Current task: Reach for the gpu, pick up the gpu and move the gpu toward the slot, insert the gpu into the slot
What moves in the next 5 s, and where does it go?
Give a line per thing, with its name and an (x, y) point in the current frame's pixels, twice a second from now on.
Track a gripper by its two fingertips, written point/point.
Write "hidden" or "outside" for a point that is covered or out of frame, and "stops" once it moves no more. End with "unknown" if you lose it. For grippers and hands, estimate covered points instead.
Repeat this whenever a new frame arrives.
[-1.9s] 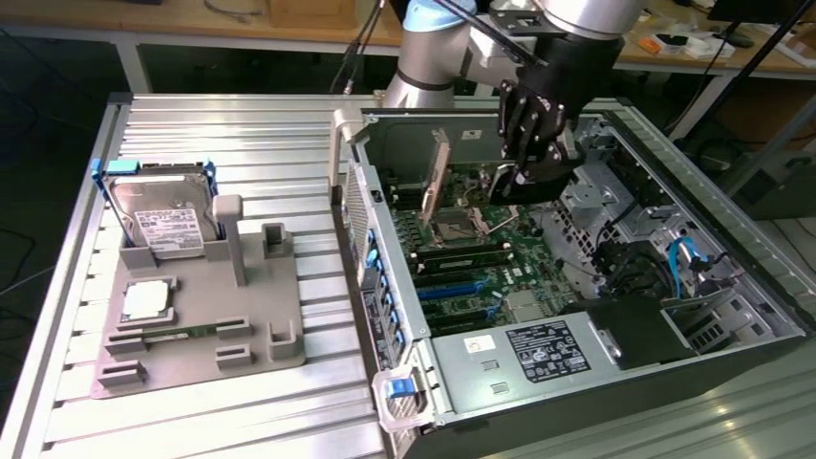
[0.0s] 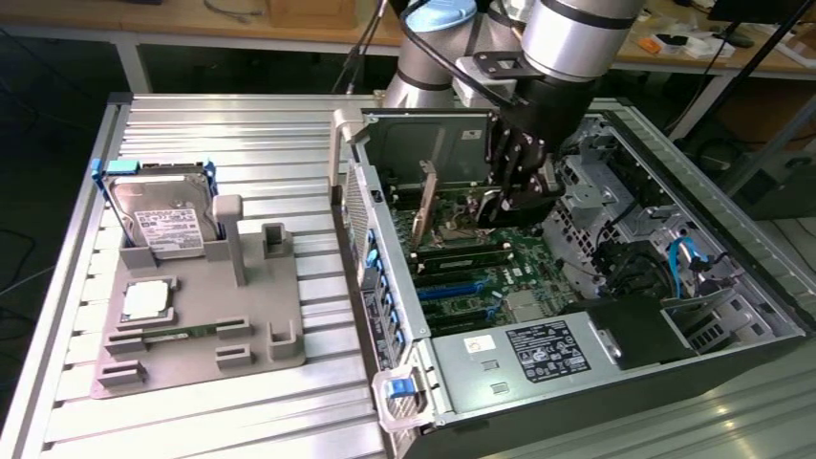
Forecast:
graphics card: (486, 213) (482, 222) (479, 230) (477, 238) (474, 246) (472, 254) (469, 258) (468, 260) stops
gripper: (493, 204)/(500, 216) (490, 213)/(496, 225) (487, 223)/(493, 235) (484, 232)/(490, 244) (479, 239)/(485, 252) (476, 246)/(481, 258) (473, 252)/(478, 264) (471, 254)/(477, 266) stops

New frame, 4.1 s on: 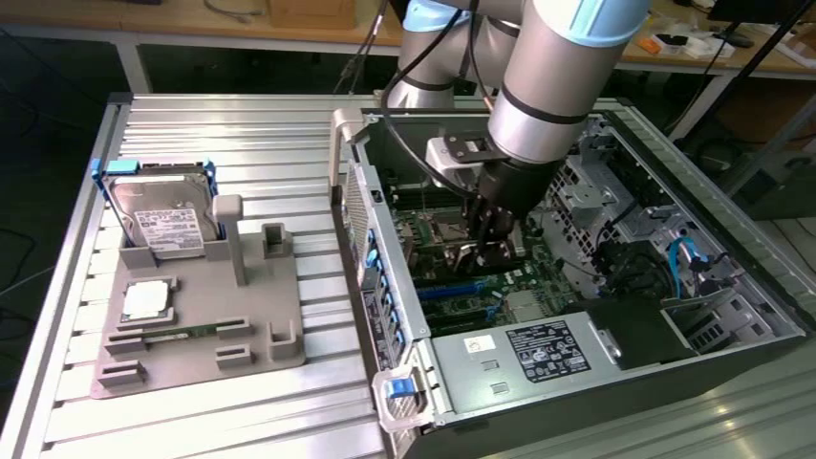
graphics card: (468, 261) (467, 264) (466, 267) (464, 269) (463, 270) (462, 271) stops
gripper: (471, 255)/(476, 267) (470, 257)/(475, 269) (467, 259)/(472, 271) (465, 262)/(470, 274) (463, 263)/(468, 275) (460, 264)/(465, 276) (459, 264)/(464, 277) stops

